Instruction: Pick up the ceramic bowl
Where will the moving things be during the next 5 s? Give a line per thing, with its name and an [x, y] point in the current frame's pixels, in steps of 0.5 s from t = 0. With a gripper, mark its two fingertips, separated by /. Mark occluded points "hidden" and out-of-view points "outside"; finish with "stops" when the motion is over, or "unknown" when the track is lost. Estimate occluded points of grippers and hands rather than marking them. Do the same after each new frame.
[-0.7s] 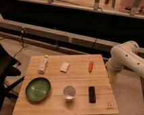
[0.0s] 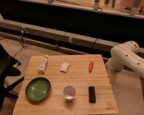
robot's right gripper: [110, 82]/[106, 66] [110, 82]/[106, 66] [110, 82]/[106, 66] [109, 83]/[105, 67] [108, 83]/[104, 67] [104, 84]/[101, 67] [102, 84]/[98, 68] [100, 84]/[95, 68] [96, 84]/[89, 68] [91, 83]/[81, 69] [89, 83]/[76, 70]

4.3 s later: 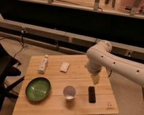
robot's right gripper: [94, 83]/[85, 68] [90, 83]/[78, 70] [87, 82]/[73, 71] [84, 82]/[68, 74] [80, 82]/[63, 77] [78, 82]/[60, 79] [74, 81]/[56, 81] [71, 80]/[53, 83] [69, 80]/[51, 85] [66, 80]/[48, 87] [64, 81]/[47, 88]

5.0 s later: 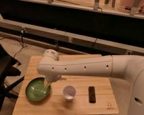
robot's right gripper: [64, 81]/[47, 88] [62, 81]/[45, 89] [59, 82]/[43, 91] [58, 82]/[42, 92] [56, 83]/[41, 94] [55, 85]/[41, 95] [55, 86]/[41, 97] [55, 86]/[41, 97] [54, 86]/[40, 97] [51, 85]/[38, 94] [50, 87]/[40, 93]

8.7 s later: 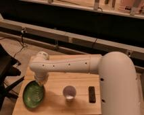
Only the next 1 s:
green ceramic bowl: [34, 94] [32, 94] [29, 92]
robot's right gripper: [44, 84]/[41, 87] [44, 84]/[40, 87] [40, 83]/[36, 86]

